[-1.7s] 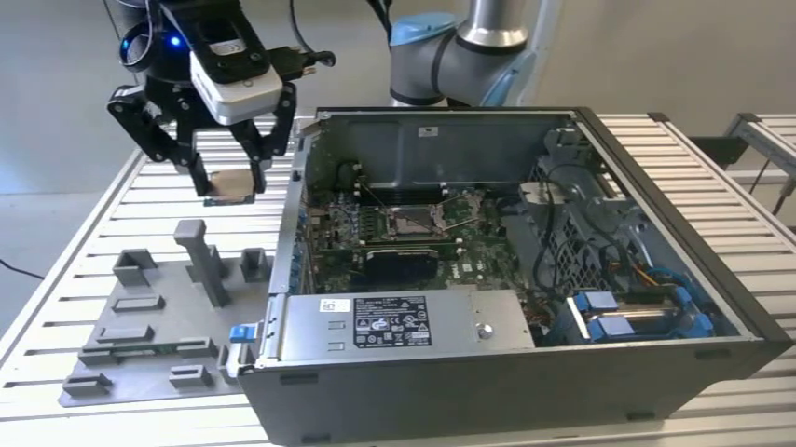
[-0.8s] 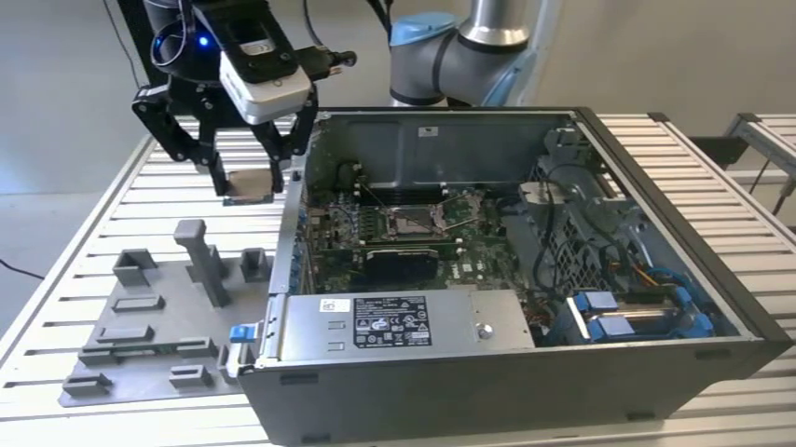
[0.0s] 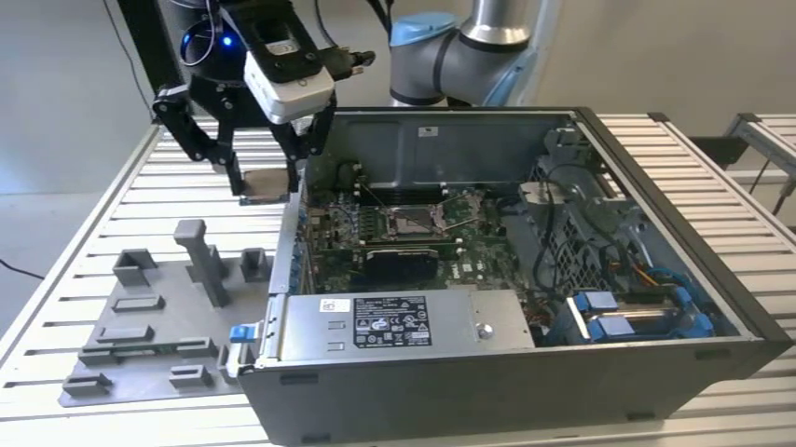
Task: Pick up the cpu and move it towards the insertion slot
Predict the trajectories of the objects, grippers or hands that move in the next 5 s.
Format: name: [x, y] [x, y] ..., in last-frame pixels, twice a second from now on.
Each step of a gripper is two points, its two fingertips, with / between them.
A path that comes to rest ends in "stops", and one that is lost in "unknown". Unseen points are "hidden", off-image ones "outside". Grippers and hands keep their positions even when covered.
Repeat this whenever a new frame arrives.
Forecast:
square silver CPU: [265, 185] [276, 185] [286, 185] [297, 185] [307, 184] [317, 184] [326, 184] [335, 184] [345, 184] [352, 184] [361, 184]
gripper: [274, 192]/[274, 192] [284, 193]/[284, 193] [295, 193]/[295, 193] [306, 193]/[306, 193] [314, 193]/[314, 193] [324, 193]/[324, 193] [333, 193]/[333, 193] [342, 193]/[342, 193] [351, 193]/[351, 193] [359, 193]/[359, 193] [366, 193]/[366, 193]

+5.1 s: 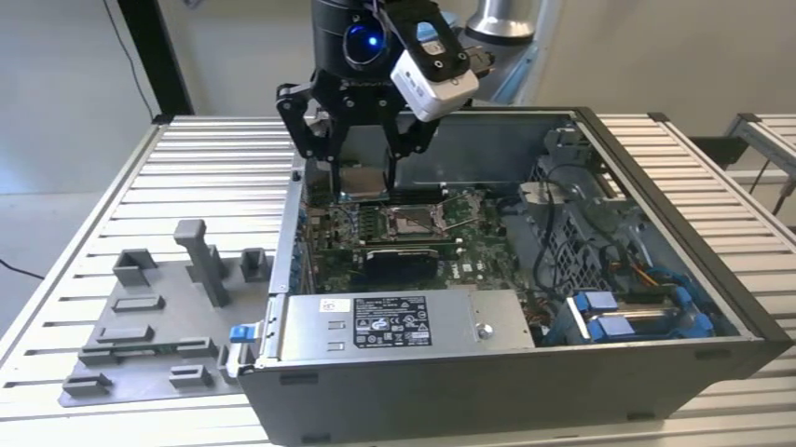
square silver CPU: [363, 184] [380, 183] [394, 183] [407, 183] [424, 182] [438, 181] [450, 181] [459, 180] [466, 180] stops
gripper: [368, 193]/[368, 193] [381, 193]/[381, 193] [397, 193]/[397, 193] [411, 193]/[411, 193] [426, 193]/[426, 193] [438, 193]/[438, 193] [449, 193]/[449, 193] [458, 193]/[458, 193] [465, 193]/[465, 193] stops

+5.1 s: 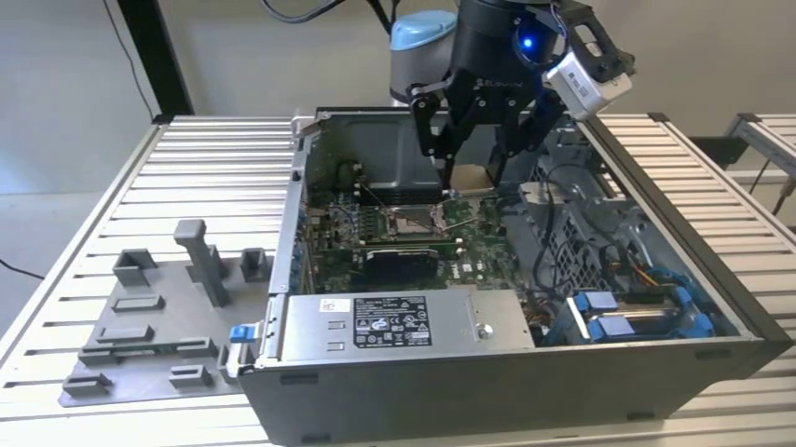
square silver CPU: [471, 180] [471, 180] [470, 177] [469, 173] [467, 168] [466, 164] [465, 160] [463, 156] [462, 153] stops
gripper: [469, 193]/[469, 193] [469, 193]/[469, 193] [468, 190]/[468, 190] [466, 185]/[466, 185] [465, 181]/[465, 181] [463, 176]/[463, 176] [462, 172]/[462, 172] [461, 168]/[461, 168] [460, 165]/[460, 165] stops

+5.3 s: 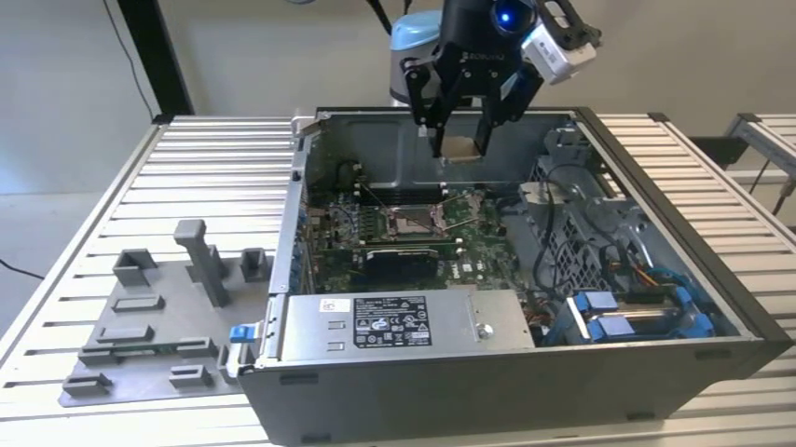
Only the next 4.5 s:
square silver CPU: [460, 149] [457, 146] [451, 142] [443, 135] [437, 132] [432, 129] [428, 128] stops
gripper: [458, 161]/[458, 161] [457, 159]/[457, 159] [450, 152]/[450, 152] [442, 146]/[442, 146] [435, 141]/[435, 141] [431, 137]/[431, 137] stops

